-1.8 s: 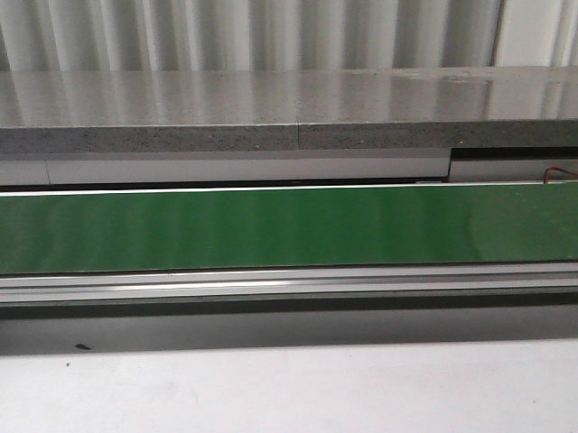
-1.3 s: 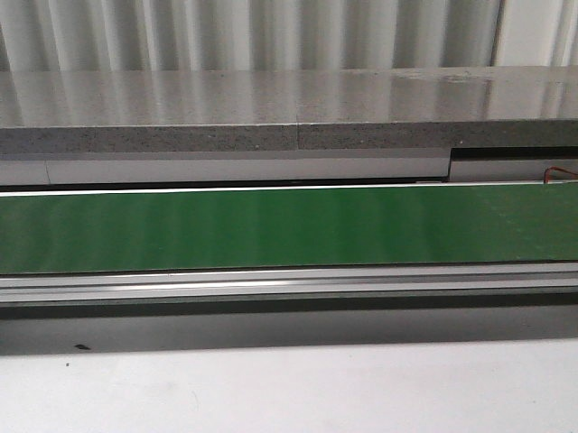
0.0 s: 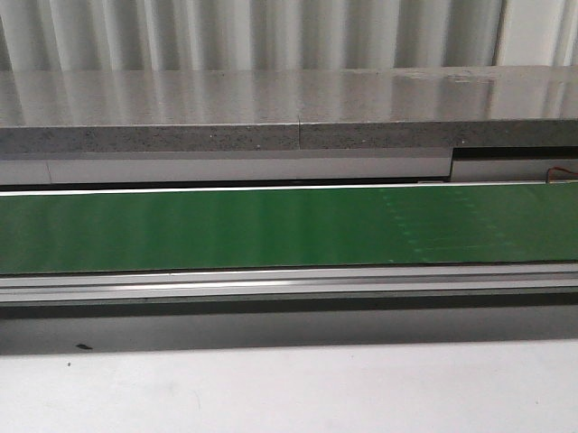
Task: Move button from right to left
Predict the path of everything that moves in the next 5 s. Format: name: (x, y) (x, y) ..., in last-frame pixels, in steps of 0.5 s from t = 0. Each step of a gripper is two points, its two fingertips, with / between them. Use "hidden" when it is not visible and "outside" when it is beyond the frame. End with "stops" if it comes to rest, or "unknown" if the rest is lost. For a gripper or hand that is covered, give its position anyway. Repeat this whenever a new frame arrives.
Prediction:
yellow push button with blue base: hidden hidden hidden hidden hidden hidden hidden (570, 190) (535, 193) (500, 195) (462, 197)

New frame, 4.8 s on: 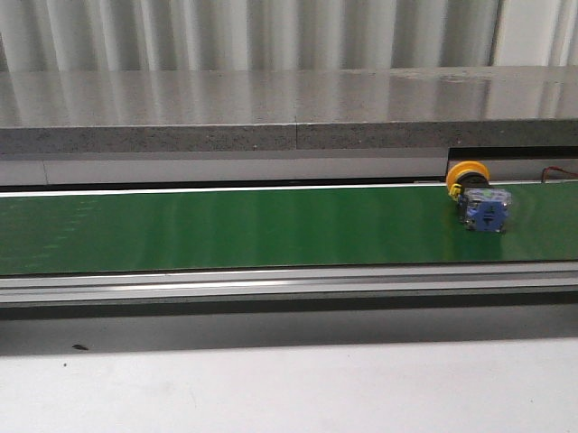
yellow push button with blue base: (479, 197) (437, 198) (392, 199) (350, 200) (308, 201) (266, 202) (242, 203) (197, 157) (51, 141) hidden hidden
robot's left gripper: outside outside outside outside (146, 168)/(223, 159) (228, 221)/(305, 214) (225, 240)/(261, 240) (178, 191)/(211, 189) outside/(28, 173) outside outside

